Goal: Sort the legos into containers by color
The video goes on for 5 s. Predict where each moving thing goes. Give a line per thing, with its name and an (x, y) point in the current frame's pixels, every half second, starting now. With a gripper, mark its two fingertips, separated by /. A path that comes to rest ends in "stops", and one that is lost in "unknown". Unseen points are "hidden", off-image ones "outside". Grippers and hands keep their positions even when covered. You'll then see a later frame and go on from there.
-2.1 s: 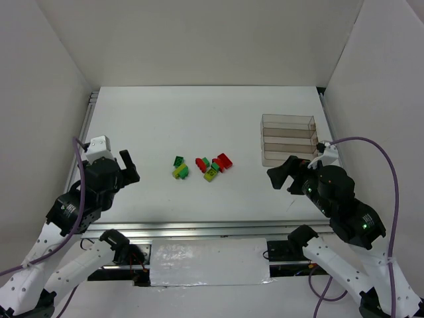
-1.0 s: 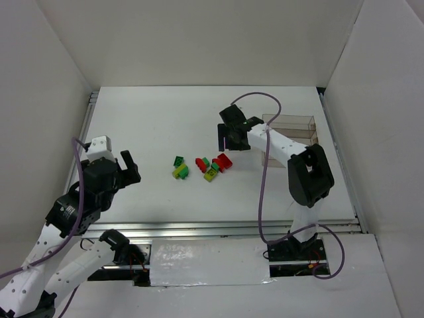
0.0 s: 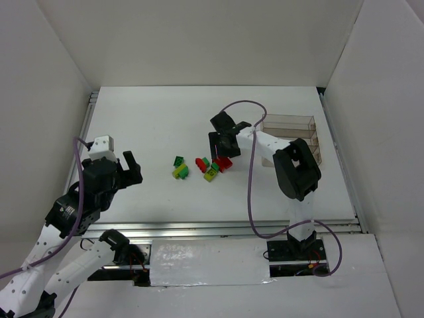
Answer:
red rectangular lego brick: (225, 161) (225, 162) (225, 164) (225, 168) (226, 169) (226, 169) (230, 165) (249, 155) (281, 146) (279, 156) hidden
robot's right gripper: (215, 158)/(230, 156) (217, 154)/(232, 154) (221, 159)/(236, 159) (220, 163)/(235, 163) (221, 169)/(236, 168) (220, 169)/(233, 167) (225, 168)/(233, 167) (251, 147)/(258, 149) (279, 144)/(285, 149) (275, 142)/(290, 153) (219, 147)/(238, 149)

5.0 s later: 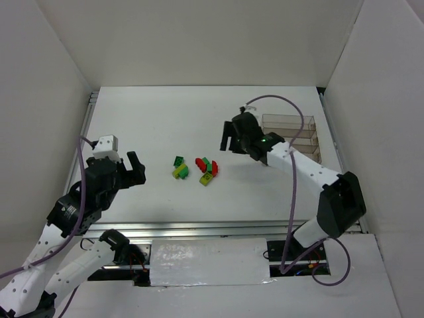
red rounded lego piece: (201, 165) (201, 165) (201, 165) (201, 166) (193, 162) (188, 174) (190, 176) hidden (194, 187) (194, 190) (188, 188)
small green lego brick: (205, 162) hidden hidden hidden hidden hidden hidden hidden (201, 184) (202, 186) (205, 181)
robot's left gripper: (118, 169)/(144, 165) (119, 169)/(144, 165) (119, 169)/(145, 165) (120, 169)/(146, 165) (132, 168)/(157, 164) (168, 163)/(184, 159) (183, 167)/(193, 164) (188, 166)/(194, 165) (193, 175)/(197, 180) (196, 180)/(198, 187) (188, 177)/(192, 183)
robot's right gripper: (223, 144)/(241, 147) (197, 165)/(214, 160) (198, 162)/(211, 156) (198, 165)/(207, 160) (196, 161)/(206, 156) (191, 177)/(200, 171) (187, 173)/(196, 166) (183, 175)/(200, 162) (207, 190)/(208, 174) (199, 196)/(199, 186) (212, 176)/(214, 171)

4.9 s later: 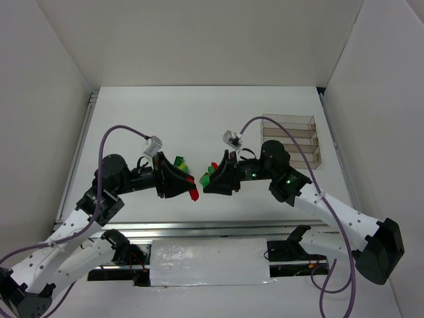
red rounded lego piece: (192, 189) (177, 186) (176, 184) (206, 176) (255, 157) (284, 145) (284, 153) (285, 156) hidden hidden hidden
small green lego brick: (205, 181) hidden hidden (281, 141) hidden hidden (281, 141) stops
robot's left gripper: (193, 178)/(195, 184) (173, 170)/(180, 174) (169, 173)/(177, 176) (188, 169)/(195, 171) (267, 139)/(274, 143) (281, 135)/(289, 138) (273, 136)/(290, 144) (183, 110)/(208, 104) (130, 170)/(156, 167) (139, 175)/(164, 175) (141, 174)/(166, 175)
robot's right gripper: (203, 188)/(204, 182) (244, 134)/(250, 137) (274, 137)/(282, 142) (272, 130)/(287, 141) (284, 143)/(298, 154) (282, 155)/(295, 164) (277, 161)/(291, 167) (254, 162)/(272, 170) (222, 161)/(238, 160) (206, 167)/(223, 165) (210, 168)/(221, 166)

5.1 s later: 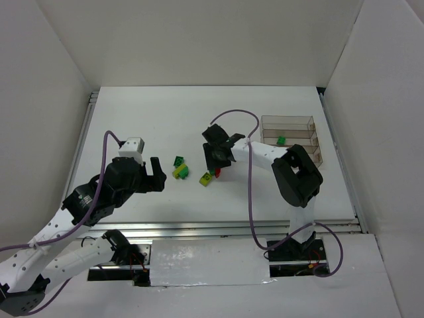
red rounded lego piece: (217, 170) (224, 172) (218, 176) (219, 179) (219, 179) (218, 178) (220, 184) (222, 190) (223, 193) (225, 190) (226, 188)
small green lego brick: (212, 171) (219, 173) (213, 178) (212, 182) (213, 182) hidden (215, 191) (216, 194) (217, 197) (219, 192) (219, 188)
robot's left gripper: (141, 174)/(166, 175) (162, 173)/(183, 170) (199, 174)/(215, 168) (210, 174)/(220, 171) (213, 175)/(219, 173) (214, 172)/(219, 172) (215, 177)/(219, 180) (219, 182)/(221, 188) (221, 180)/(223, 191) (219, 176)/(223, 190) (223, 185)/(224, 192)
robot's right gripper: (211, 168)/(221, 166) (218, 167)/(228, 165) (212, 177)/(221, 172) (211, 178)/(220, 174) (212, 179)/(221, 174) (203, 183)/(218, 172) (222, 189)/(228, 174) (224, 196)/(223, 185) (223, 195)/(222, 189) (224, 192)/(224, 185) (225, 190)/(225, 183)

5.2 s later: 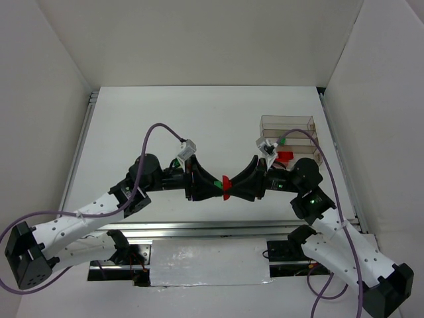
red rounded lego piece: (227, 187) (255, 148) hidden (300, 156) (300, 155) hidden (300, 155) stops
small green lego brick: (219, 186) (193, 172) hidden hidden hidden (201, 179) (202, 189) (201, 196) (211, 185) (242, 149) (278, 126)
robot's left gripper: (222, 185)/(223, 192) (193, 169)/(200, 173) (190, 177)/(198, 180) (191, 180)/(198, 183) (193, 180)/(200, 184) (202, 176)/(208, 180) (204, 189)/(206, 198) (206, 190)/(208, 203) (206, 185)/(209, 198) (179, 160)/(200, 171) (152, 165)/(175, 162)
robot's right gripper: (226, 188)/(226, 182) (268, 140)/(273, 144) (306, 151)/(310, 158) (301, 149)/(306, 158) (297, 145)/(305, 159) (220, 180)/(227, 173) (211, 185)/(213, 182) (199, 188)/(203, 192) (198, 190)/(201, 192) (247, 140)/(252, 145) (282, 124)/(288, 129)

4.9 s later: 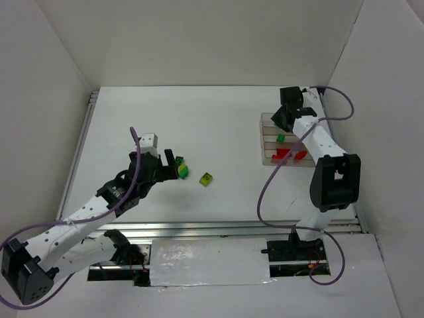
small green lego brick: (276, 123) (283, 134) (281, 135) (280, 136) (280, 136) (280, 136) (280, 136) (280, 136) (280, 136) hidden (280, 136)
lime green lego brick: (206, 179) (206, 179) (206, 179) (206, 179) (207, 180) (209, 181) (264, 119) (279, 119) (274, 125) hidden (274, 129)
robot's left gripper: (154, 164)/(177, 163) (151, 171)/(173, 167) (157, 169)/(178, 166) (148, 168)/(170, 162) (137, 172)/(161, 170) (138, 174)/(162, 174) (140, 175)/(163, 175) (143, 175)/(166, 176) (143, 174)/(166, 175) (154, 164)/(176, 161) (170, 151)/(190, 151)
robot's right gripper: (278, 120)/(284, 125) (286, 129)/(293, 135) (276, 127)/(290, 138) (204, 159)/(225, 168) (203, 170)/(220, 179) (209, 176)/(216, 179) (270, 107)/(275, 113) (282, 114)/(288, 121) (273, 114)/(284, 124) (228, 143)/(247, 150) (240, 166)/(258, 171)

